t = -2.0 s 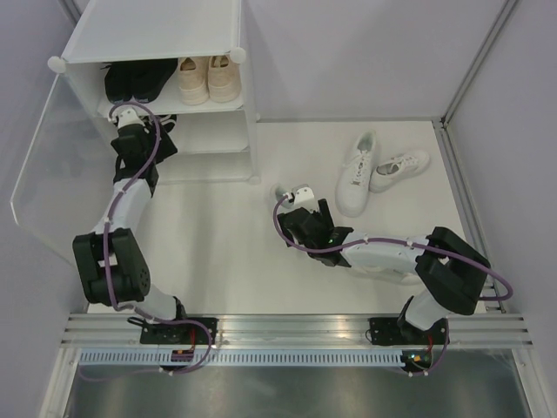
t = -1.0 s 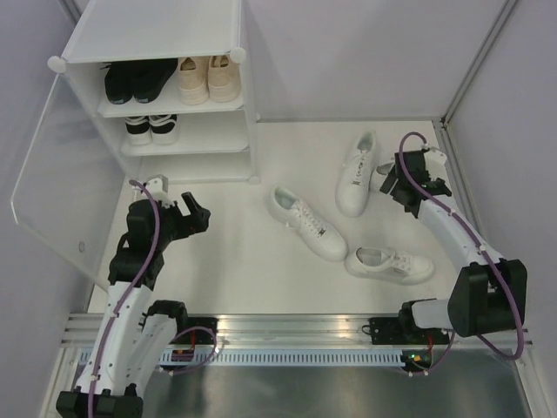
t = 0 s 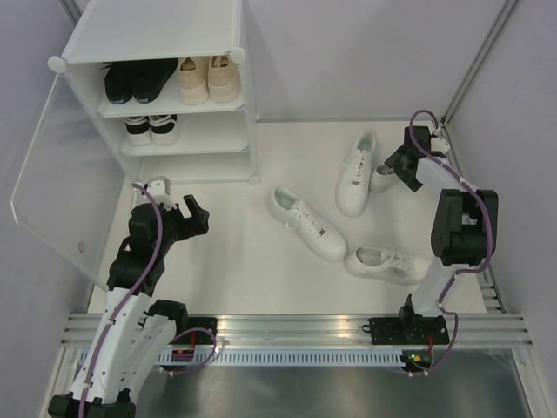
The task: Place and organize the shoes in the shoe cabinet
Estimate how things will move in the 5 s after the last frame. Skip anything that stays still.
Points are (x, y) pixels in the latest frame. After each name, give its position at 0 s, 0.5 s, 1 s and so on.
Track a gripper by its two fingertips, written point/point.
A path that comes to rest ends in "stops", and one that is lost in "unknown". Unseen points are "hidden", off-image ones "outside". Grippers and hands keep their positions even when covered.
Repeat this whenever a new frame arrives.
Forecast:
small white sneaker: (399, 170) (401, 172) (399, 172) (340, 190) (281, 209) (232, 225) (232, 225) (232, 225) (229, 227) (200, 167) (194, 139)
robot's left gripper: (177, 218)/(206, 212) (177, 218)/(207, 213) (177, 219)/(207, 213) (171, 220)/(200, 213) (165, 221)/(195, 213) (177, 225)/(206, 218) (204, 241)/(230, 235) (215, 246)/(232, 241) (215, 244)/(215, 244) (179, 175)/(179, 175) (181, 158)/(181, 158)
robot's right gripper: (394, 168)/(411, 184) (402, 183)/(403, 184) (407, 183)/(407, 183) (299, 184)/(299, 184) (244, 232)/(244, 232) (237, 226)/(258, 222) (301, 195)/(333, 194) (333, 198)/(364, 202) stops

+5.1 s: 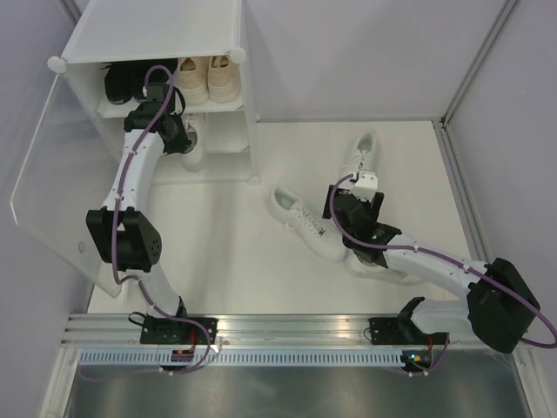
small white sneaker: (194, 135) (195, 135) (197, 134) (197, 134) (197, 132) (196, 127) (195, 122) hidden hidden (193, 119) (193, 119)
robot's left gripper: (182, 150)/(182, 150) (180, 144)/(185, 142) (163, 140)/(188, 131) (172, 168)/(201, 163) (178, 159)/(202, 156) (185, 151)/(204, 149) (186, 139)/(205, 137) (184, 133)/(202, 130) (182, 131)/(203, 128) (171, 142)/(199, 136) (160, 179)/(191, 172)
robot's right gripper: (334, 200)/(364, 204) (334, 202)/(364, 206) (332, 204)/(361, 207) (330, 204)/(360, 207) (329, 205)/(358, 208) (329, 205)/(358, 208) (328, 208)/(357, 210) (328, 207)/(357, 209) (328, 208)/(357, 209) (327, 205)/(357, 207) (353, 216)/(384, 224)

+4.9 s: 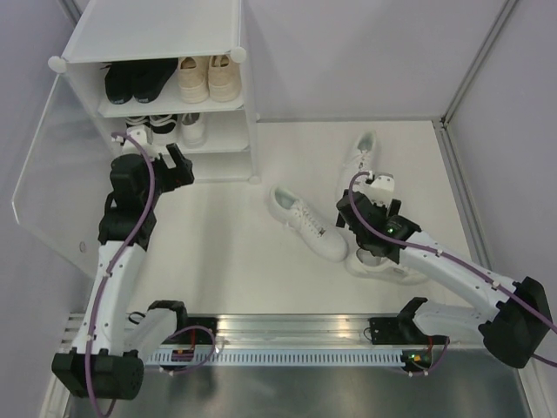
small white sneaker: (389, 266) (389, 266) (388, 266) (386, 267) (386, 267) (335, 230) (283, 200) (241, 222) (237, 227) stops
robot's left gripper: (158, 169)/(189, 162) (170, 209)/(200, 204) (173, 210)/(203, 206) (174, 210)/(204, 207) (175, 211)/(205, 208) (175, 211)/(205, 208) (167, 212)/(198, 206) (161, 212)/(193, 205) (183, 224)/(211, 218) (211, 242)/(234, 235) (226, 246)/(232, 244)
robot's right gripper: (348, 213)/(379, 220) (375, 248)/(399, 261) (377, 251)/(396, 265) (381, 254)/(402, 269) (374, 275)/(387, 286) (387, 243)/(387, 243) (291, 206)/(291, 206) (249, 223)/(249, 223) (239, 215)/(268, 209) (324, 192)/(357, 194) (344, 197)/(374, 205)

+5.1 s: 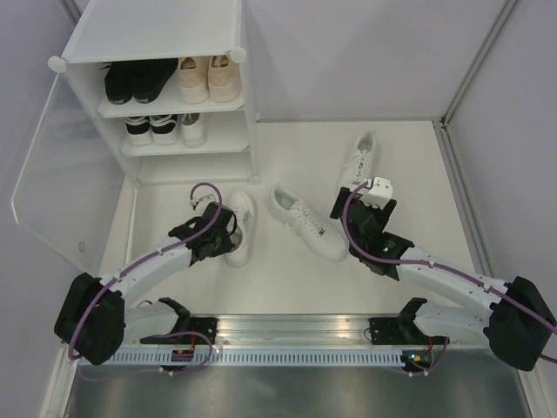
small white sneaker: (239, 229) (224, 188) (220, 154) (224, 137) (225, 130) (225, 129) (225, 128) (223, 121) stops
robot's left gripper: (227, 246)/(227, 246) (212, 210)/(212, 210) (202, 173)/(202, 173) (207, 146)/(207, 146) (200, 137)/(219, 131) (198, 158)/(225, 154) (208, 151)/(225, 149) (213, 140)/(229, 139) (212, 139)/(226, 137) (206, 141)/(233, 138) (240, 164)/(267, 175)
robot's right gripper: (343, 198)/(373, 205) (341, 199)/(371, 206) (341, 199)/(371, 207) (342, 201)/(372, 208) (340, 203)/(370, 209) (338, 203)/(367, 209) (338, 204)/(367, 209) (337, 204)/(367, 209) (336, 204)/(366, 209) (335, 204)/(365, 209) (332, 206)/(362, 209)

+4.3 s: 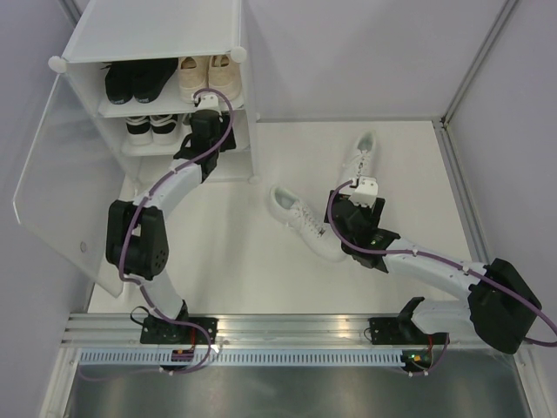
large white sneaker: (307, 224) (307, 224) (307, 224) (307, 224) (302, 232) (285, 251) (283, 254) (282, 252) (273, 238) (227, 223) (202, 198)
robot's left gripper: (210, 137)/(230, 135) (222, 146)/(252, 151) (257, 180)/(281, 194) (270, 178)/(286, 191) (273, 196)/(273, 196) (236, 234)/(240, 235) (222, 230)/(246, 238) (244, 233)/(257, 245) (236, 247)/(236, 247) (192, 240)/(192, 240) (178, 226)/(178, 226)
robot's right gripper: (336, 204)/(366, 209) (332, 204)/(362, 208) (339, 218)/(369, 219) (350, 232)/(380, 234) (351, 236)/(381, 238) (349, 237)/(379, 238) stops

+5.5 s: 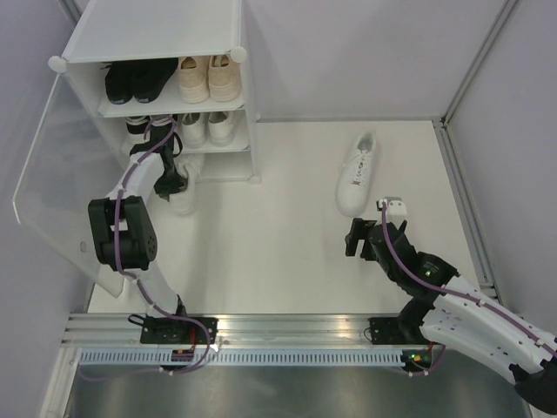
large white sneaker: (186, 177) (185, 178) (185, 177) (185, 175) (183, 169) (180, 159) (178, 153) hidden hidden hidden hidden
robot's left gripper: (170, 199)/(172, 198) (158, 193)/(183, 183) (166, 213)/(193, 206) (172, 211)/(188, 207) (174, 199)/(183, 197) (173, 180)/(181, 177) (174, 173)/(184, 169) (175, 175)/(180, 173) (175, 171)/(182, 167) (175, 171)/(185, 166) (176, 171)/(188, 165)

